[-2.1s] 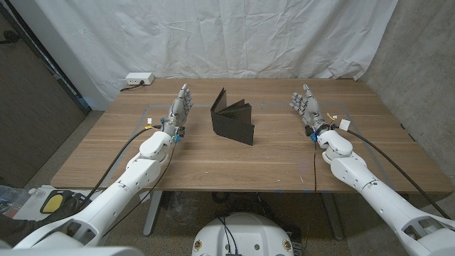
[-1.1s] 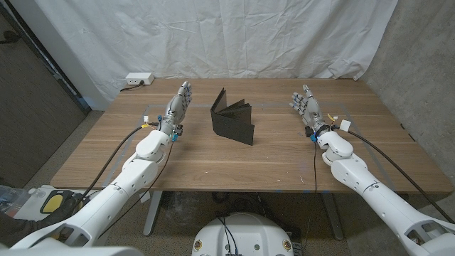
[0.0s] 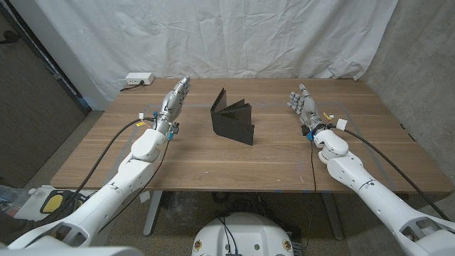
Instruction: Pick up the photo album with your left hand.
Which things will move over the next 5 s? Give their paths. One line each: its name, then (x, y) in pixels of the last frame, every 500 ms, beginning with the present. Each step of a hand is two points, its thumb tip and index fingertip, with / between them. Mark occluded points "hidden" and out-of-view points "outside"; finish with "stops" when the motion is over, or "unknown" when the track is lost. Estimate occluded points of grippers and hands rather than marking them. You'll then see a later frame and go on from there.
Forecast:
left robot hand: (186, 78)/(188, 80) (186, 78)/(186, 76) (188, 82)/(186, 75) (191, 85)/(185, 73) (193, 88)/(184, 73) (194, 90)/(183, 73) (197, 92)/(184, 72) (200, 93)/(186, 71) (203, 95)/(189, 71) stops

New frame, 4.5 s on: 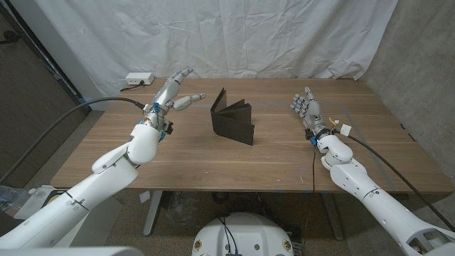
left robot hand: (205, 95)/(193, 70) (203, 97)/(192, 70) (203, 100)/(194, 72) (202, 103)/(196, 75) (201, 103)/(198, 77) (200, 104)/(199, 79) (200, 107)/(200, 80) (199, 109)/(201, 82) (200, 111)/(204, 84) (202, 114)/(207, 86) (204, 117)/(210, 89)

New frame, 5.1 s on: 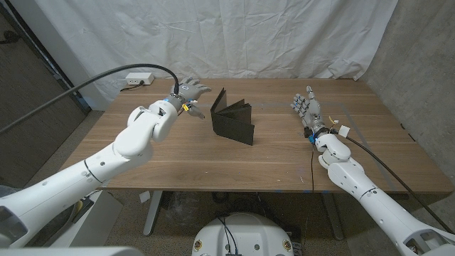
left robot hand: (204, 117)/(211, 90) (206, 118)/(214, 90) (208, 118)/(217, 91) (211, 119)/(219, 94) (213, 121)/(222, 97) (216, 122)/(225, 100) (218, 124)/(228, 102) (221, 125)/(231, 105) (223, 126)/(231, 106) stops

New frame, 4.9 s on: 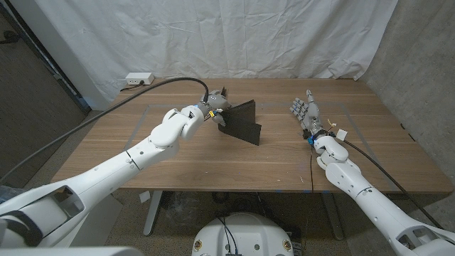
black photo album: (237, 117) (237, 117) (237, 118) (237, 118) (236, 119) (233, 119) (232, 119) (231, 117) (231, 115) (232, 111) (232, 107)
left robot hand: (225, 126)/(232, 108) (225, 126)/(232, 110) (225, 127)/(231, 112) (225, 126)/(230, 114) (225, 124)/(230, 116) (225, 123)/(229, 117) (225, 121)/(229, 117) (225, 119)/(229, 115) (225, 116)/(229, 112) (225, 113)/(230, 109) (225, 108)/(230, 105)

